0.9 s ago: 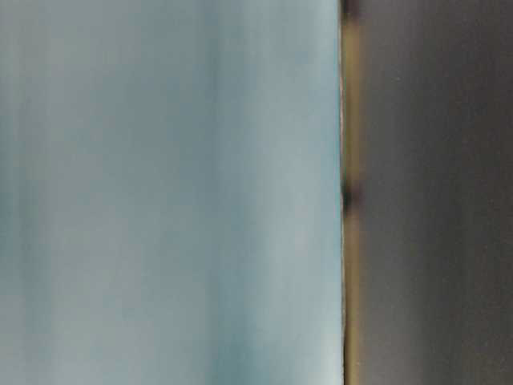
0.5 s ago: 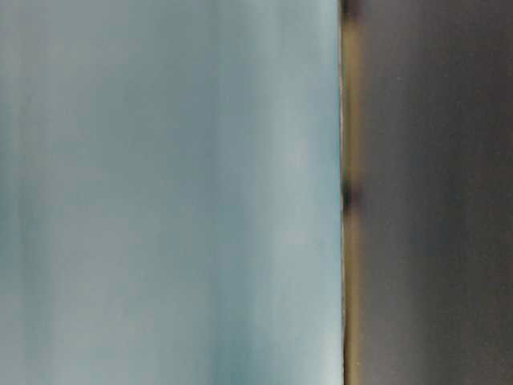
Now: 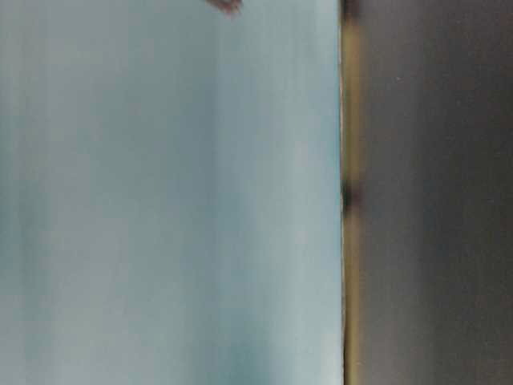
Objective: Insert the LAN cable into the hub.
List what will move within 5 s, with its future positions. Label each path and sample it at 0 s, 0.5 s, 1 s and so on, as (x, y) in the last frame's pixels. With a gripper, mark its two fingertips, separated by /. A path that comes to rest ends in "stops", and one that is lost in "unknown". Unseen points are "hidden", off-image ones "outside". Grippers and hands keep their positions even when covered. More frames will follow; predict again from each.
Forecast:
blue LAN cable: hidden hidden hidden hidden hidden hidden hidden hidden hidden (466, 120) (465, 132)
grey USB hub: hidden hidden hidden hidden hidden hidden hidden (433, 335) (430, 331) (428, 326) (431, 317)
left gripper: outside outside (500, 337)/(511, 350) (507, 341)/(511, 361) (511, 341)/(511, 370) (488, 347)/(495, 372) (448, 359)/(466, 373) (423, 363)/(448, 373) (419, 358)/(445, 370) (417, 350)/(443, 364) (418, 339)/(444, 351)
right gripper: (232, 14)/(241, 6) (334, 71)/(363, 43) (349, 75)/(378, 49) (356, 75)/(384, 51) (358, 74)/(386, 49) (401, 93)/(422, 71) (471, 126)/(479, 110) (502, 148)/(505, 137) (479, 154)/(487, 147) (459, 165)/(472, 161) (455, 187)/(469, 181)

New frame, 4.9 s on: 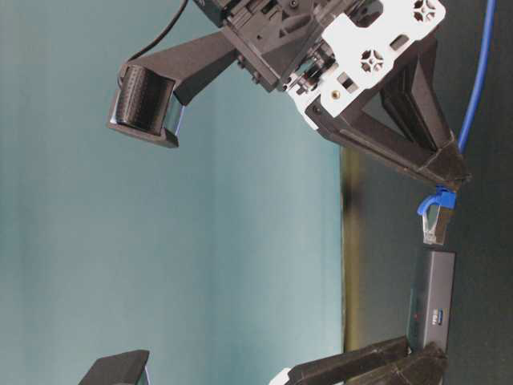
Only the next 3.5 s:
blue LAN cable: (465, 132) (467, 133) (475, 140) (483, 147) (487, 158) (487, 162) (479, 147) (467, 140)
grey USB hub: (431, 318) (431, 313) (439, 313) (447, 312) (444, 309) (432, 307) (434, 312) (434, 316)
left gripper: (418, 341)/(444, 352) (418, 334)/(445, 345) (427, 331)/(454, 344) (435, 328)/(464, 344) (432, 319)/(458, 335) (419, 309)/(442, 323) (421, 315)/(445, 330) (423, 322)/(448, 337)
right gripper: (454, 187)/(468, 181) (459, 187)/(472, 181) (467, 190)/(480, 183) (475, 192)/(488, 185) (478, 195)/(491, 188) (475, 200)/(487, 192) (466, 207)/(479, 200) (458, 210)/(471, 203)

